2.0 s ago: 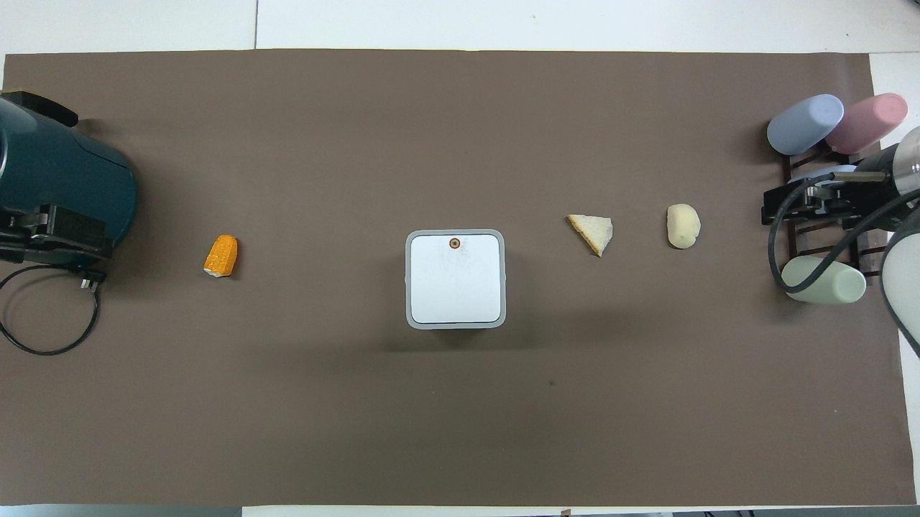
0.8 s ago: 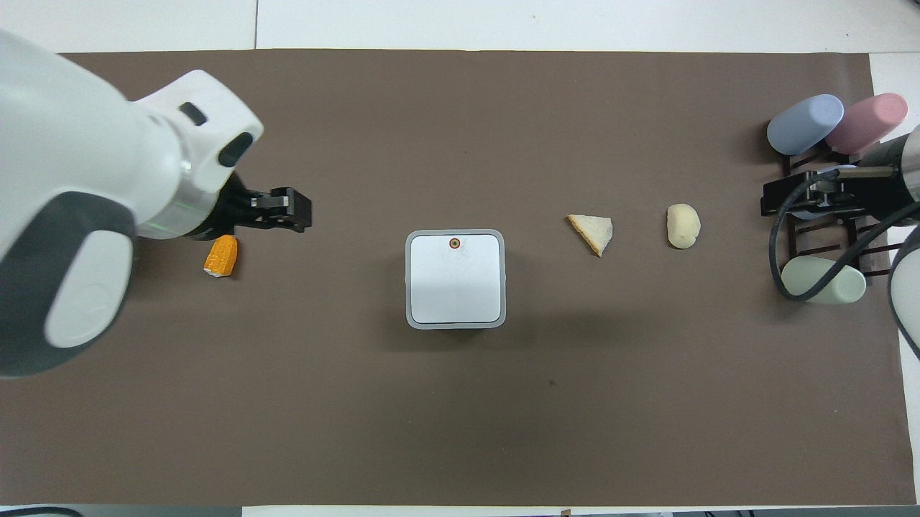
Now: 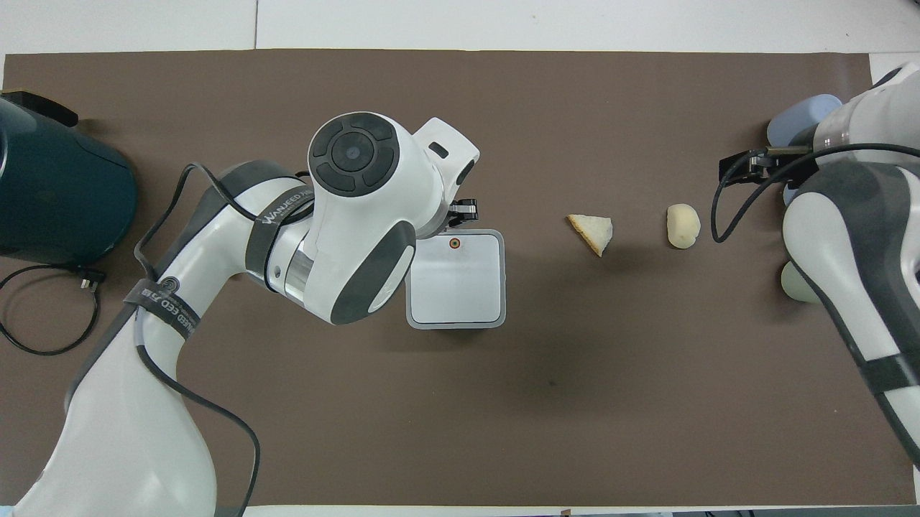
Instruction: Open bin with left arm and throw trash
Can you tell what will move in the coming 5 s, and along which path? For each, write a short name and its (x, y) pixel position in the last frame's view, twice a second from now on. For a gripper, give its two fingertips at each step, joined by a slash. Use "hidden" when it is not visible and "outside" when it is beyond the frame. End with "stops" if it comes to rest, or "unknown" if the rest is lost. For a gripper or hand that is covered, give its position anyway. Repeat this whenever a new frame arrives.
white bin lid: (456, 280) (456, 280) (456, 280) (456, 280) (456, 311) stops
orange food piece: hidden (220, 256) (220, 256) hidden (220, 256) (220, 256) (220, 256) (220, 256) (222, 253) (231, 209) (391, 213)
cream dumpling: (683, 225) (683, 225) (683, 225) (679, 224) (656, 213) (528, 223) (463, 249) (445, 278) (453, 300) stops
robot's left gripper: (440, 222)/(439, 222) (455, 239)/(454, 239) (456, 240)/(455, 240) (448, 242)/(447, 243) (276, 209)/(261, 208) (242, 234)/(192, 217) (247, 253)/(201, 234) (246, 262)/(201, 245) (237, 259)/(218, 251) (247, 210)/(226, 206) (418, 213)/(396, 211)
robot's right gripper: (785, 180)/(722, 179) (741, 208)/(688, 211) (713, 211)/(664, 215) (686, 218)/(666, 220) (666, 205)/(660, 205) (535, 216)/(528, 215) (471, 240)/(465, 237) (479, 270)/(439, 244) (530, 254)/(475, 233) (640, 210)/(586, 208) (631, 216)/(582, 224)

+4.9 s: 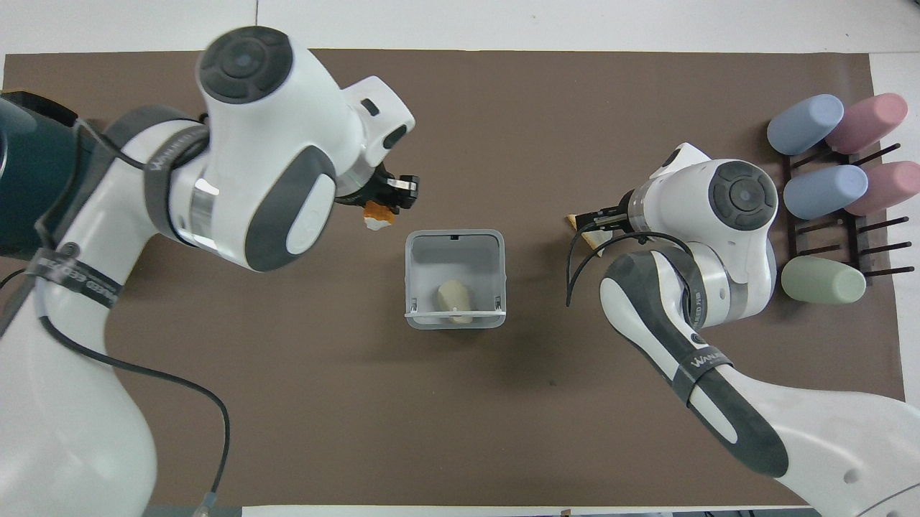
orange food piece: (379, 204) (449, 261) hidden (438, 261) stops
triangular bread slice: (592, 233) (592, 233) (591, 233) (591, 224) (560, 217) (462, 238) (452, 273) (464, 280) stops
robot's left gripper: (395, 204)/(372, 202) (459, 256)/(438, 252) (465, 267)/(430, 259) (412, 211)/(351, 209) (234, 179)/(173, 177) (162, 207)/(90, 202) (135, 241)/(58, 237) (144, 235)/(67, 229) (145, 234)/(67, 231) (131, 230)/(53, 233) (135, 229)/(57, 231)
robot's right gripper: (635, 214)/(586, 223) (620, 223)/(574, 232) (610, 225)/(569, 234) (599, 220)/(582, 223) (564, 210)/(553, 210) (461, 238)/(450, 233) (452, 264)/(433, 255) (491, 272)/(435, 252) (604, 213)/(543, 203) (707, 192)/(643, 184) (788, 192)/(719, 180)

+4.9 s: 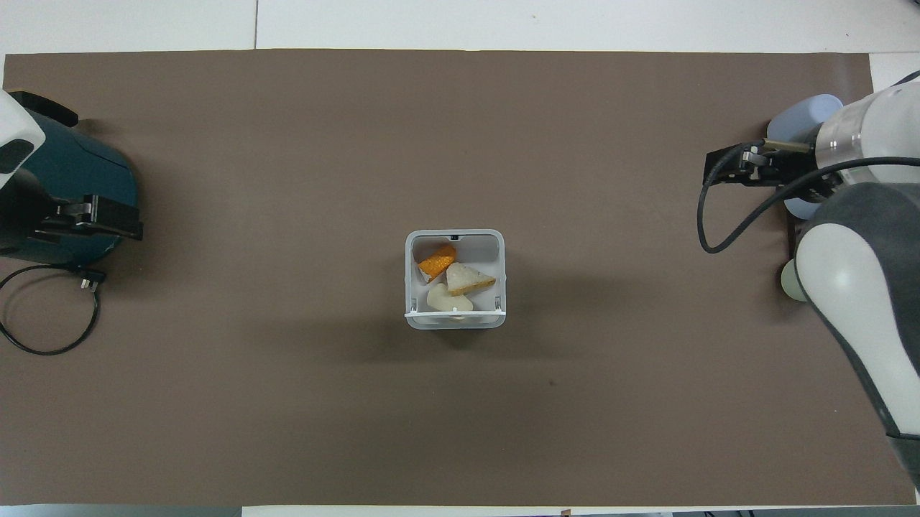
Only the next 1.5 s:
robot's right gripper: (777, 190)/(710, 178) (823, 190)/(747, 183) (819, 199)/(745, 192) (832, 221)/(754, 214)

